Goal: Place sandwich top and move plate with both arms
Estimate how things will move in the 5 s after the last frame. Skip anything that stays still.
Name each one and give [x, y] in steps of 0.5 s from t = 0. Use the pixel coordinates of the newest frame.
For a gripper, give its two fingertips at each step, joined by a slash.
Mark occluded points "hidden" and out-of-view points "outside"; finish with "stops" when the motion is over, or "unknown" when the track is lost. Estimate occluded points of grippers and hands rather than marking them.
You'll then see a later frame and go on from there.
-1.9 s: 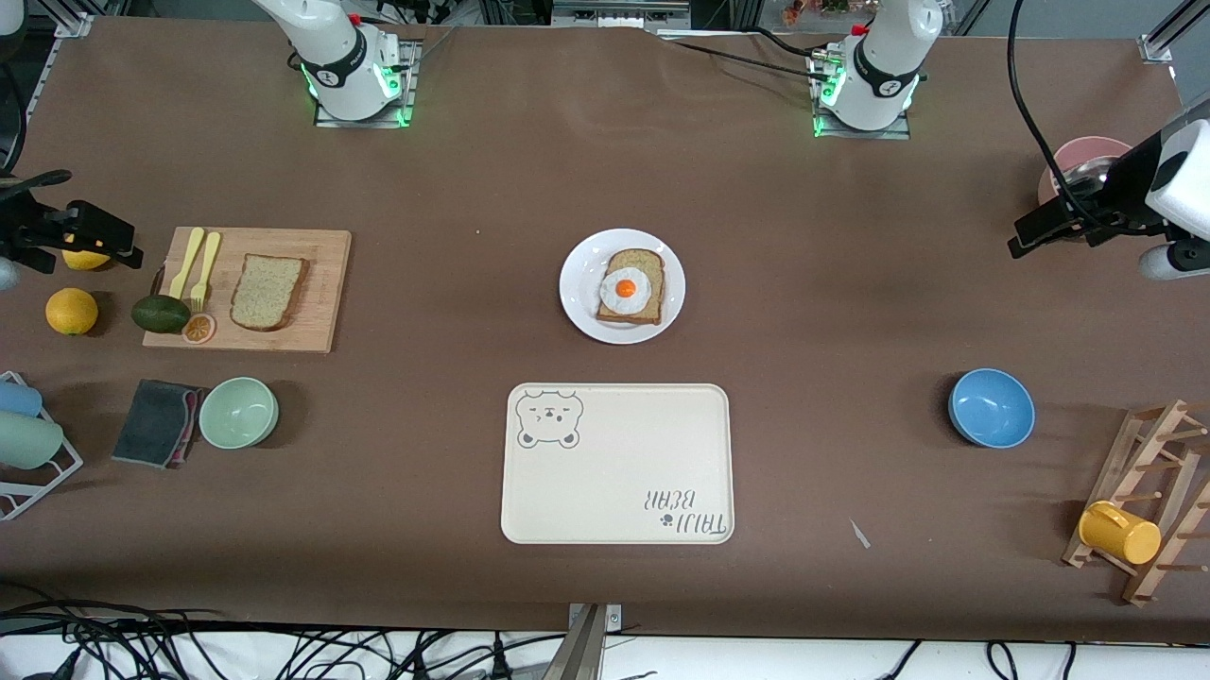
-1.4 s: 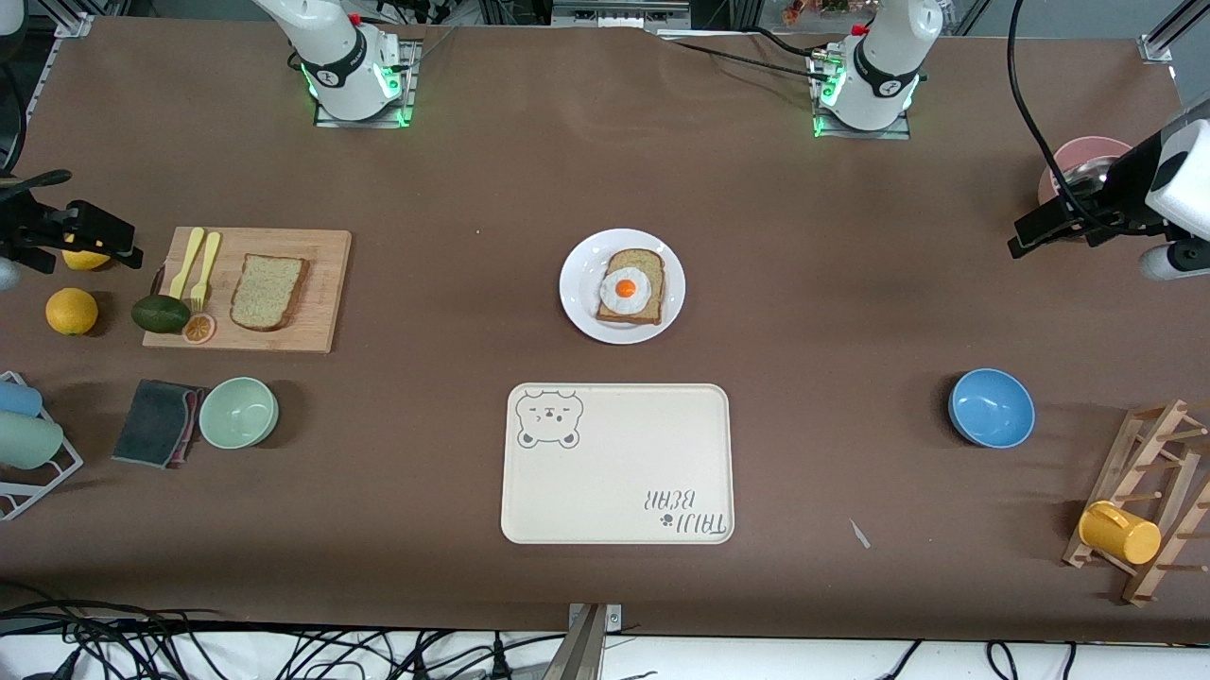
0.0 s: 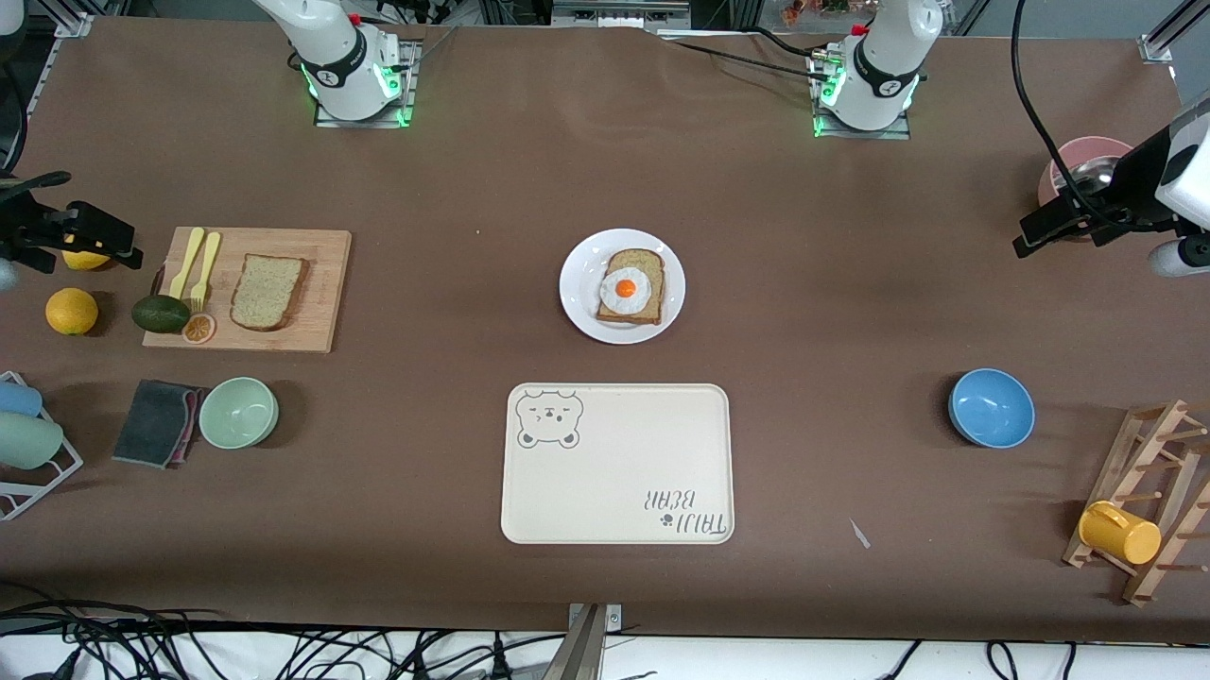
robot's right gripper: [58, 265]/[137, 261] [58, 266]/[137, 263] [89, 280]/[163, 277] [196, 317]/[254, 314] [235, 292]/[288, 302] [263, 289]/[308, 301] [276, 289]/[311, 300] [280, 287]/[312, 298] [273, 287]/[303, 298] [280, 290]/[288, 293] [278, 287]/[286, 290]

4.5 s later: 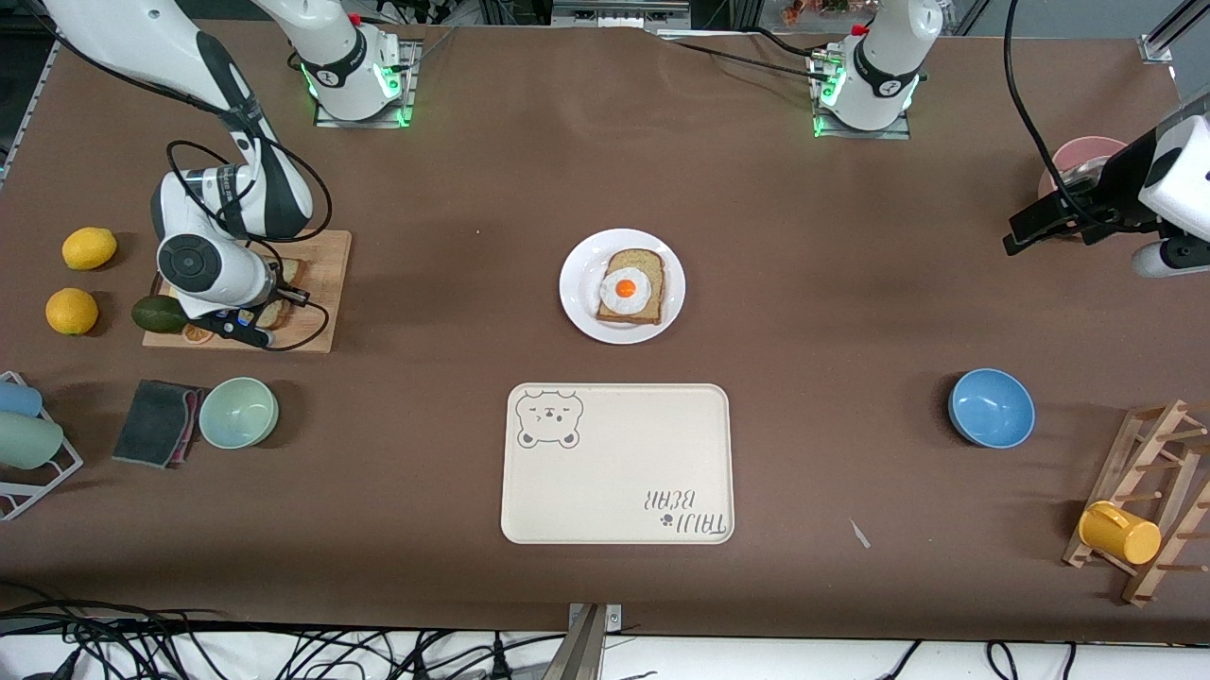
plain bread slice: [267, 293] [263, 293] [275, 298] [342, 309] [462, 296] [558, 277] [600, 276] [609, 275] stops
robot's left gripper: [1009, 247]/[1081, 238] [1013, 253]/[1084, 244] [1033, 252]/[1106, 242] [1023, 247]/[1097, 238] [1028, 247]/[1101, 238] [1042, 252]/[1114, 241] stops
robot's right gripper: [280, 290]/[288, 293] [278, 287]/[285, 290] [285, 296]/[289, 297] [357, 296]/[362, 297] [487, 264]/[492, 265] [582, 254]/[587, 255] [620, 262]/[623, 263] [631, 256]/[635, 257] [628, 260]/[632, 260] [630, 264]/[634, 265] [618, 264]/[646, 269]

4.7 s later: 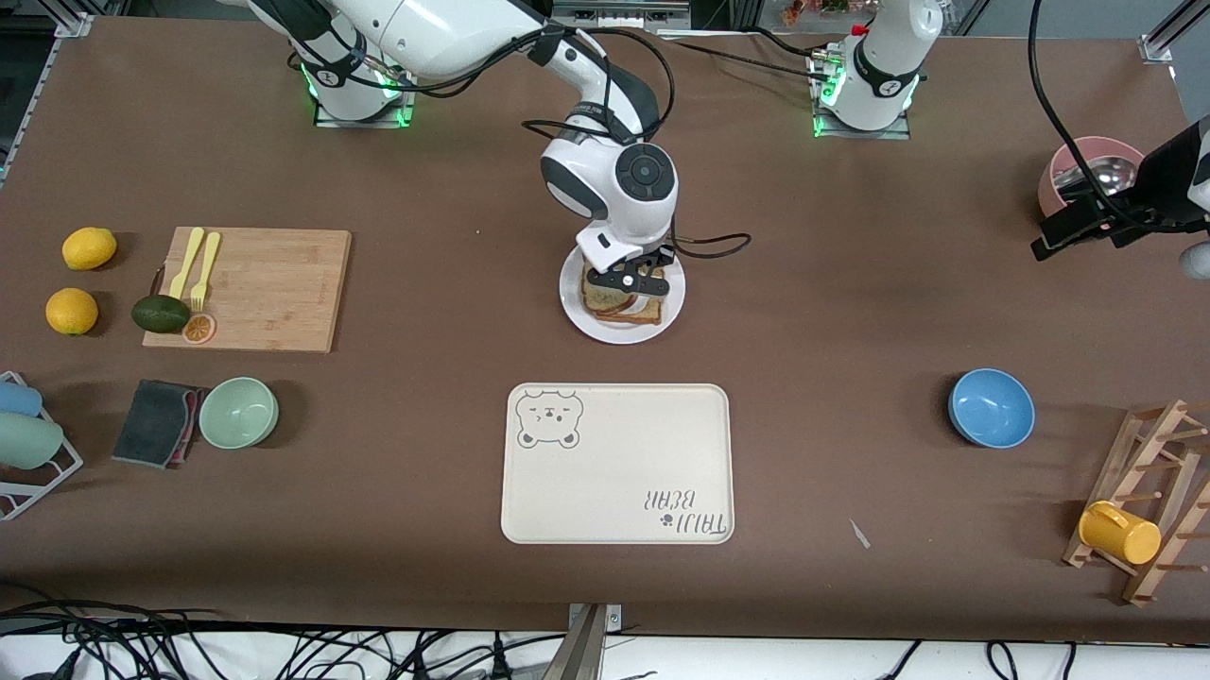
robot's right gripper: [629, 265]/[634, 266] [617, 265]/[647, 271] [559, 283]/[614, 296] [436, 335]/[492, 355] [351, 345]/[412, 359] [250, 303]/[317, 309] [177, 268]/[246, 269] [141, 269]/[211, 271] [130, 272]/[203, 274] [133, 272]/[206, 274] [149, 266]/[222, 267]

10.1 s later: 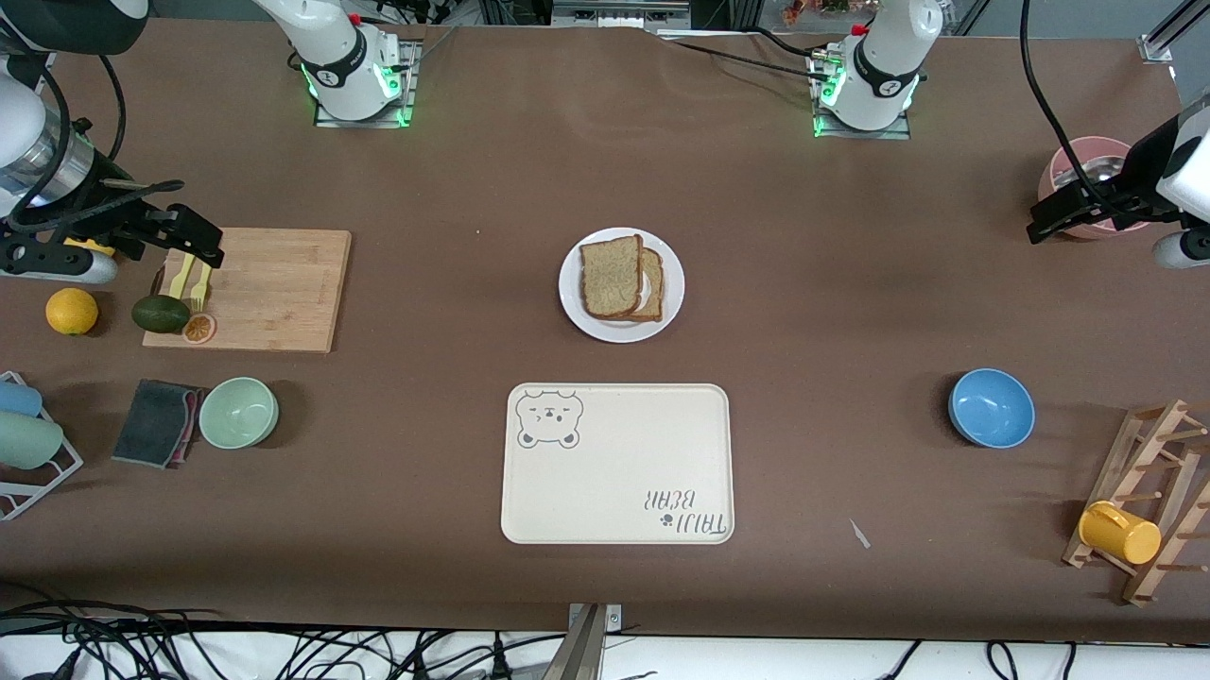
robot's left gripper: [1034, 235]/[1111, 223] [1032, 242]/[1107, 229] [964, 301]/[1029, 292] [911, 347]/[960, 335] [820, 337]/[861, 327] [753, 301]/[789, 299] [701, 278]/[738, 278] [667, 268]/[696, 274] [658, 284]/[686, 291] stops
robot's right gripper: [144, 254]/[216, 261] [138, 251]/[210, 259] [130, 250]/[202, 259] [128, 249]/[200, 259] [119, 241]/[193, 250] [119, 240]/[193, 249] [120, 241]/[193, 250] [119, 240]/[192, 250] [119, 240]/[192, 250] [114, 240]/[187, 250] [108, 237]/[180, 249]

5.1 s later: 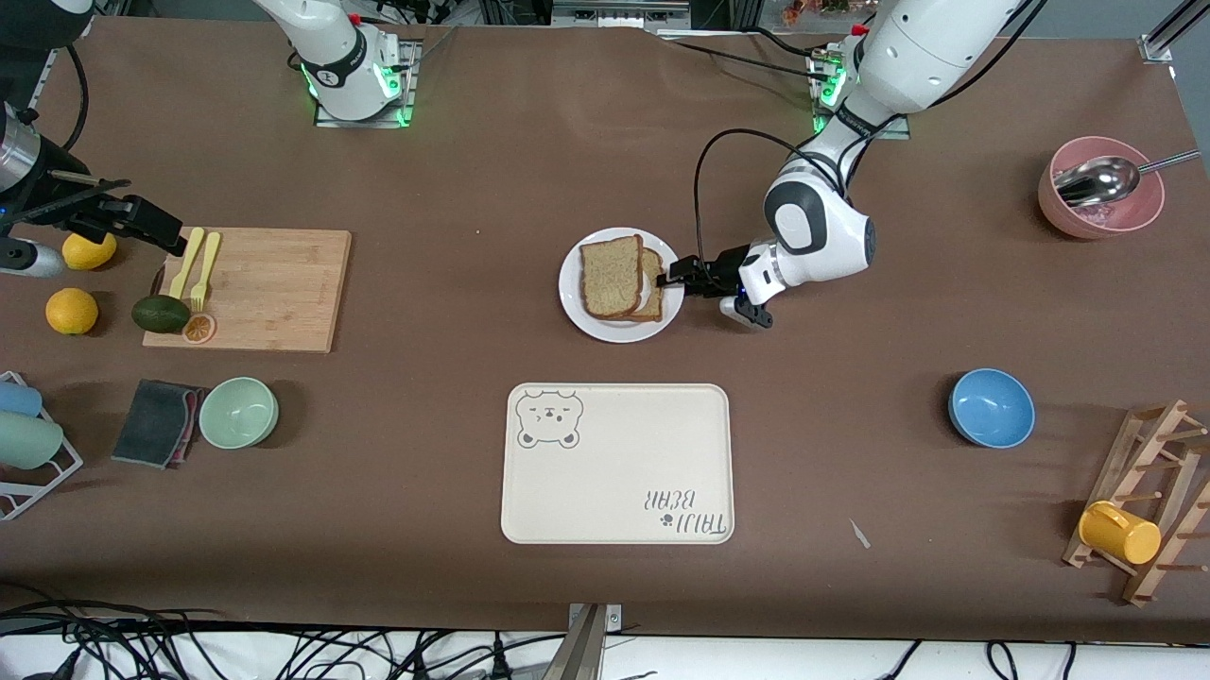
plain bread slice: [611, 276] [607, 276] [604, 276] [602, 290] [605, 324] [613, 379] [625, 445] [622, 459] stops
white round plate: [622, 285] [618, 285] [615, 284] [616, 296] [620, 329] [629, 383] [641, 446] [638, 461] stops
toast with fried egg: [630, 287] [628, 285] [625, 284] [626, 295] [631, 326] [640, 378] [653, 439] [650, 454] stops
robot's left gripper: [657, 282]/[676, 292] [661, 285]/[667, 288] [662, 284]/[663, 285] [662, 287]/[663, 288] [668, 317]/[669, 318] [675, 373]/[676, 373] [693, 435]/[694, 435] [680, 435]/[681, 435] [680, 441]/[692, 439] [699, 427]/[724, 425] [763, 382]/[790, 385]

